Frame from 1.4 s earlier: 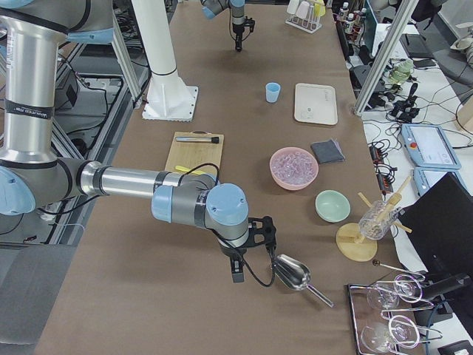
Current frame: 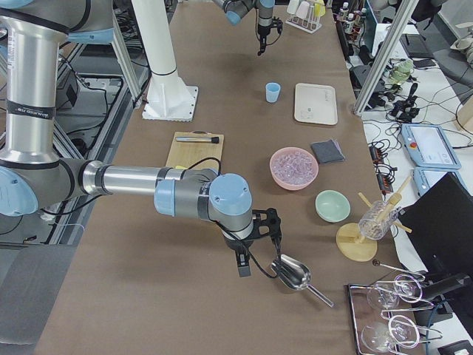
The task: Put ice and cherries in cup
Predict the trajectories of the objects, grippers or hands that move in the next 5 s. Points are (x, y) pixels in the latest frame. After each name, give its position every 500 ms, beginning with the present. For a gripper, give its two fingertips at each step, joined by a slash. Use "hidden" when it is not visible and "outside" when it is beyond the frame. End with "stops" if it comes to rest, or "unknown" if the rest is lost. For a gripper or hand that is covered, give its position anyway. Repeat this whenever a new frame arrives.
robot's left gripper: (263, 49)/(264, 52) (277, 44)/(279, 47) (278, 56)/(281, 58) (273, 70)/(276, 72) (273, 74)/(277, 76) (270, 68)/(279, 75) (270, 41)/(275, 49) outside/(277, 7) outside outside outside

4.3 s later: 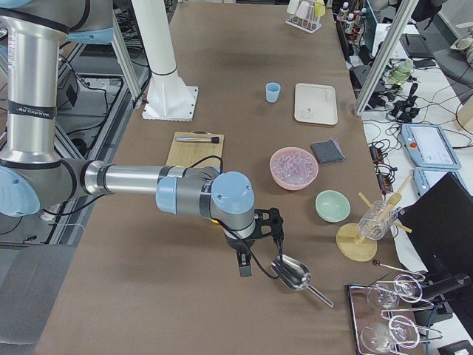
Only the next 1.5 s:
robot's right gripper: (244, 240)/(247, 270) (246, 238)/(250, 266) (250, 237)/(254, 265) (257, 237)/(261, 265)

